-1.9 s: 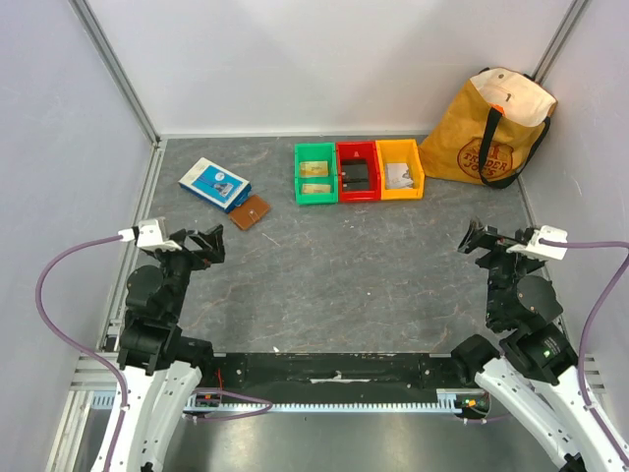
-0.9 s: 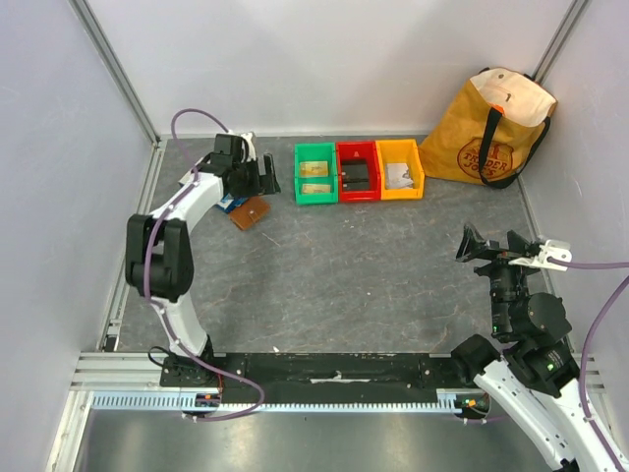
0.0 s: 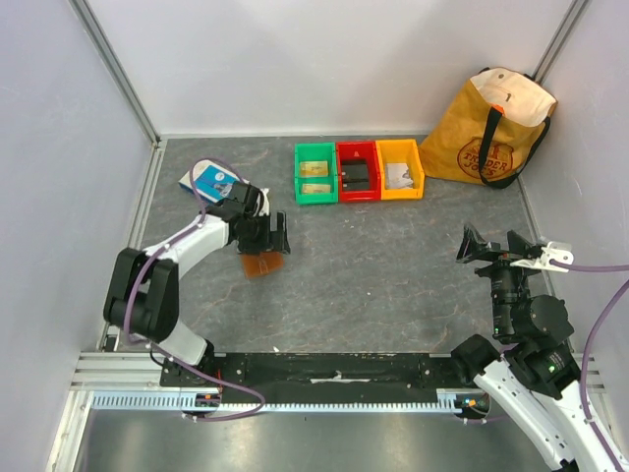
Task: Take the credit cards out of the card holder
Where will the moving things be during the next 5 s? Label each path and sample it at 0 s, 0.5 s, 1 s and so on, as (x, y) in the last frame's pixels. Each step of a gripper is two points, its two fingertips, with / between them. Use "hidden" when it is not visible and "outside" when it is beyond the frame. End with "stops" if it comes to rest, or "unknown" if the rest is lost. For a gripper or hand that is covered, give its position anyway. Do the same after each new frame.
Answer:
brown leather card holder: (262, 262) (264, 266) (273, 274) (279, 277) (289, 277) (299, 281) (302, 285) stops
robot's left gripper: (260, 252)/(287, 251) (255, 239)/(282, 241) (256, 268)/(282, 268) (263, 287)/(285, 281) (271, 282)/(281, 279) (287, 287)/(287, 287) (290, 291)/(290, 291) (292, 289)/(292, 289) (291, 292)/(291, 292) (291, 292)/(291, 292) (286, 295)/(296, 289)
robot's right gripper: (467, 222)/(507, 227) (467, 222)/(506, 227) (464, 222)/(503, 226) (394, 232)/(426, 225) (345, 261)/(368, 254) (307, 272)/(326, 263) (305, 283)/(320, 275) (310, 272)/(323, 267) (314, 283)/(320, 281) (315, 290)/(325, 289) (320, 292)/(320, 292)

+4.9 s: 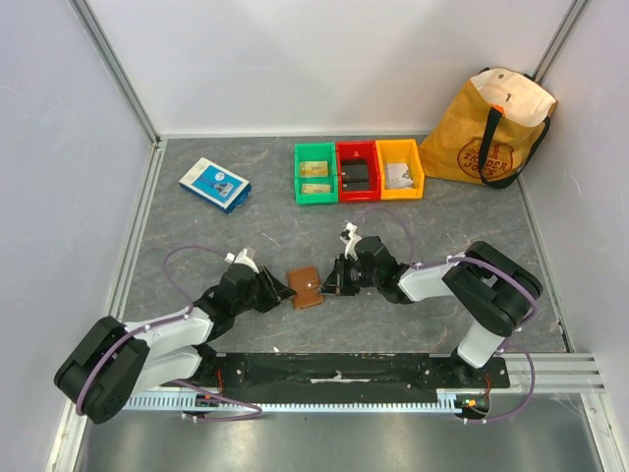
brown leather card holder: (306, 287) (307, 274) (309, 266) (306, 263) (304, 265) (297, 259) (295, 261) (294, 263) (291, 250) (296, 250) (302, 255)
robot's left gripper: (289, 295)/(294, 291) (285, 285)/(299, 276) (297, 268)/(305, 264) (303, 268)/(308, 265) (302, 268)/(302, 268) (295, 261)/(295, 261) (296, 265)/(296, 265) (293, 266)/(293, 266) (290, 254)/(290, 254) (293, 252)/(293, 252) (301, 258)/(301, 258)
robot's right gripper: (319, 292)/(319, 292) (317, 275)/(317, 275) (319, 271)/(319, 271) (319, 269)/(319, 269) (321, 270)/(322, 270) (308, 251)/(321, 245) (302, 260)/(315, 256) (298, 260)/(305, 259) (322, 255)/(322, 255) (319, 247)/(340, 236) (312, 255)/(325, 248)

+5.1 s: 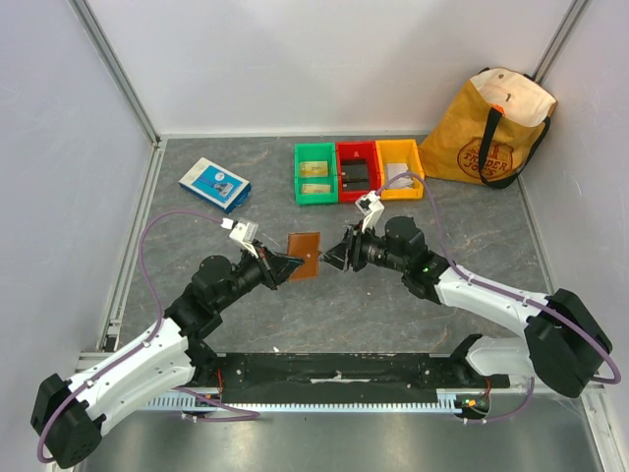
brown leather card holder: (304, 256) (320, 268) (336, 280) (341, 265) (351, 258) (341, 270) (344, 268) (347, 269) (341, 273) stops
silver credit card: hidden hidden (335, 283) (339, 269) (349, 263) (339, 273) (340, 276) (334, 278) (328, 273) stops
robot's left gripper: (301, 258)/(301, 258) (304, 257)/(304, 257) (285, 256)/(308, 257) (293, 271)/(312, 271) (303, 279)/(321, 278) (302, 277)/(315, 276) (315, 276)/(327, 276) (326, 270)/(337, 270) (319, 267)/(337, 266) (348, 272)/(364, 274) (363, 286)/(377, 289)
robot's right gripper: (319, 257)/(327, 253) (324, 259)/(324, 259) (332, 273)/(332, 273) (343, 265)/(343, 265) (353, 257)/(353, 257) (339, 257)/(339, 257) (351, 254)/(351, 254) (372, 255)/(372, 255) (380, 282)/(380, 282) (379, 272)/(391, 273) (375, 246)/(383, 247)

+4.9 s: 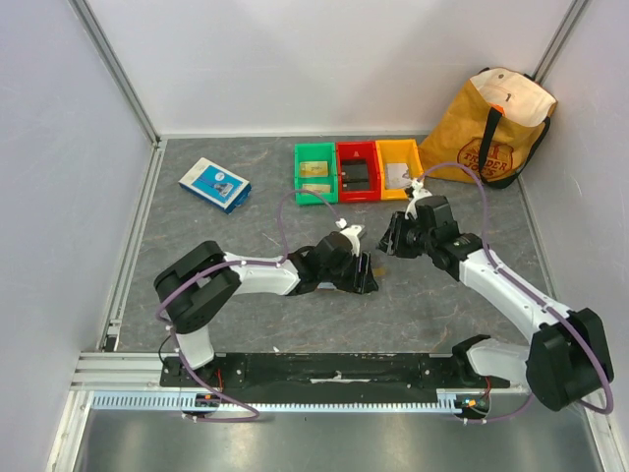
robot's left gripper: (363, 284)/(377, 287) (362, 284)/(375, 287) (328, 270)/(352, 273) (323, 271)/(347, 274) (324, 270)/(349, 274) (332, 273)/(354, 277) (333, 274)/(355, 278) (337, 274)/(359, 278) (325, 264)/(342, 266) (328, 273)/(331, 273) (329, 274)/(331, 274)
robot's right gripper: (378, 246)/(386, 247) (364, 262)/(366, 262) (368, 272)/(369, 273) (368, 272)/(368, 273) (367, 272)/(368, 272) (367, 272)/(368, 273) (369, 253)/(376, 254) (352, 256)/(356, 256) (355, 267)/(358, 267) (346, 267)/(349, 268) (343, 271)/(346, 272)

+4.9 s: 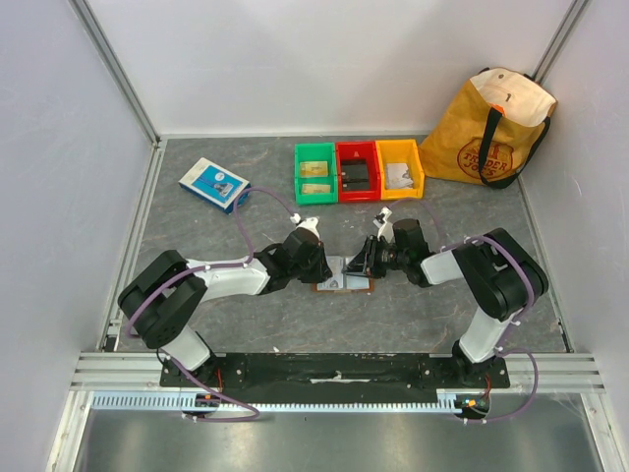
robot's left gripper: (329, 274)/(330, 274) (331, 274)/(333, 274) (311, 273)/(322, 273) (310, 273)/(316, 273) (316, 274)/(320, 274) (320, 274)/(320, 274) (320, 273)/(320, 273) (319, 280)/(320, 280) (330, 275)/(330, 275) stops

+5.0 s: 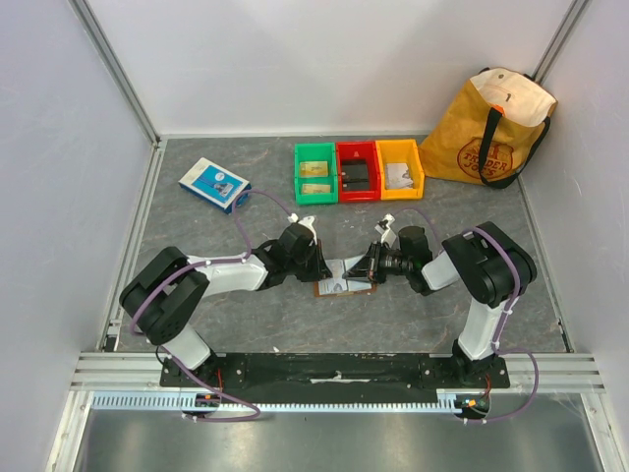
silver credit card: (335, 276) (341, 275) (345, 274) (346, 274) (351, 272) (361, 267) (362, 252) (344, 255) (338, 264) (333, 274) (325, 260)
robot's left gripper: (330, 275)/(330, 275) (325, 276)/(325, 276) (324, 278)/(324, 278) (334, 274)/(334, 274) (337, 275)/(337, 275) (332, 277)/(332, 277) (313, 244)/(335, 251) (324, 232)/(332, 261) (335, 254)/(335, 272) (337, 263)/(337, 263) (307, 231)/(307, 231)
robot's right gripper: (344, 276)/(344, 276) (351, 276)/(351, 276) (355, 275)/(355, 275) (355, 275)/(355, 275) (351, 273)/(353, 274) (366, 265)/(366, 265) (371, 239)/(371, 239) (350, 253)/(350, 253) (343, 266)/(343, 266) (341, 271)/(342, 264) (346, 241)/(362, 222)

